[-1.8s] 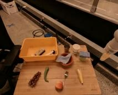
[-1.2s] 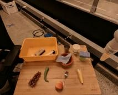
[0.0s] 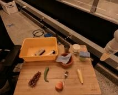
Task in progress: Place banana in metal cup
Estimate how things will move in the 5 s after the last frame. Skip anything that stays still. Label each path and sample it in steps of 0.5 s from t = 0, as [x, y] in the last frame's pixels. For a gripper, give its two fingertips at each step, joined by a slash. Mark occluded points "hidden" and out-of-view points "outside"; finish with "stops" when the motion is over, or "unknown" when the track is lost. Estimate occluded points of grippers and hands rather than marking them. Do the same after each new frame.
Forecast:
robot's right gripper: [101, 60]/[104, 50] [101, 60]/[103, 50] [93, 61]/[92, 49] [85, 67]/[81, 55] [85, 67]/[81, 55] [81, 69]/[83, 60] [79, 72]/[84, 64] [78, 72]/[84, 64] [78, 73]/[84, 67] [78, 76]/[85, 71] [77, 80]/[84, 76]

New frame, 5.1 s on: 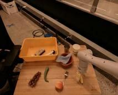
yellow banana: [80, 76] [79, 77] [79, 77] [80, 67] [82, 57] [82, 48] [79, 45] [78, 42] [73, 39] [69, 37] [68, 38]
robot's right gripper: [78, 80]/[83, 77] [80, 79]/[81, 78] [80, 79]/[81, 78] [82, 74]/[82, 74] [85, 61]/[86, 61] [82, 49]/[83, 49] [79, 46]/[80, 46] [79, 45]/[79, 45] [71, 41]/[71, 40] [69, 40]/[69, 40] [69, 40]/[69, 39]

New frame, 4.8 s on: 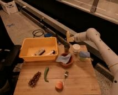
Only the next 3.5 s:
yellow banana: [68, 37] [68, 38] [68, 40] [68, 41] [67, 43] [67, 44] [67, 45] [66, 47]
robot's right gripper: [69, 40]/[69, 39] [69, 40]/[69, 39] [69, 42]/[69, 42] [68, 44]/[69, 43] [68, 44]/[68, 44] [66, 46]/[69, 44] [65, 47]/[72, 44] [66, 47]/[72, 44]

